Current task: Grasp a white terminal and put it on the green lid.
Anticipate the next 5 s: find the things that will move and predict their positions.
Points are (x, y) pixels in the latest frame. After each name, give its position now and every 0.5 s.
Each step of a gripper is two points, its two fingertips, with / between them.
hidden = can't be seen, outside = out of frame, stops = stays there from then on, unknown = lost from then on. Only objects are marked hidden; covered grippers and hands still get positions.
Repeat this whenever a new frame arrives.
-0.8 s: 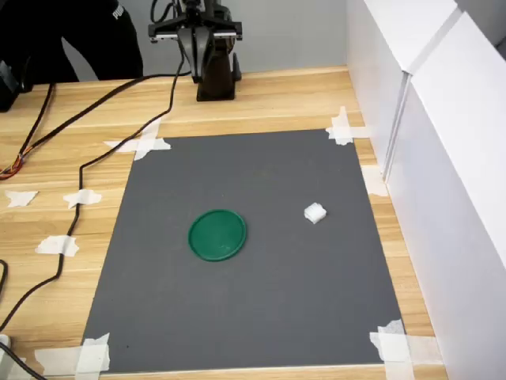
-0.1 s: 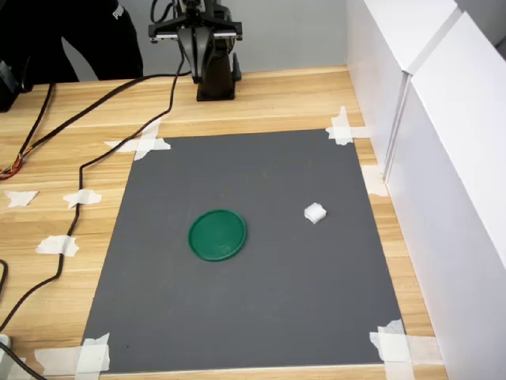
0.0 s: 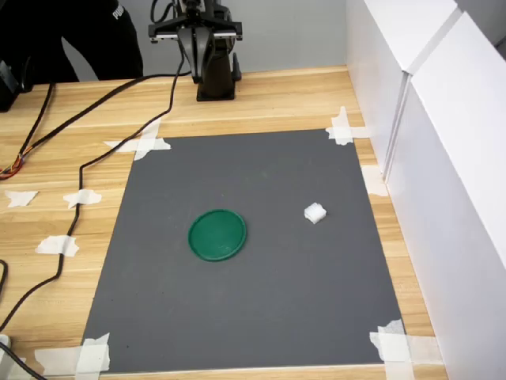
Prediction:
gripper: (200, 83)/(200, 83) (200, 83)/(200, 83) (194, 77)/(194, 77) (211, 85)/(211, 85) (242, 105)/(242, 105) (272, 106)/(266, 111) (311, 123)/(285, 149) (331, 141)/(310, 170) (335, 177)/(314, 205) (324, 194)/(300, 220) (332, 191)/(311, 220)

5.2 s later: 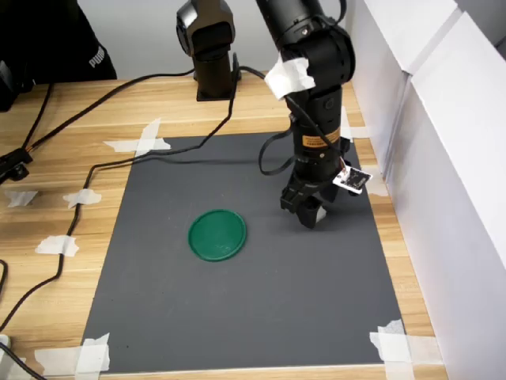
white terminal: (315, 213) (315, 213) (318, 211) (275, 183) (214, 208) (215, 220) (213, 227) stops
gripper: (329, 196)/(307, 224) (329, 199)/(308, 226) (323, 203)/(311, 218) (282, 178)/(266, 194) (223, 203)/(204, 218) (224, 214)/(207, 228) (227, 217)/(202, 238) (237, 192)/(199, 215) (191, 77)/(191, 77) (196, 53)/(196, 53) (204, 58)/(204, 58)

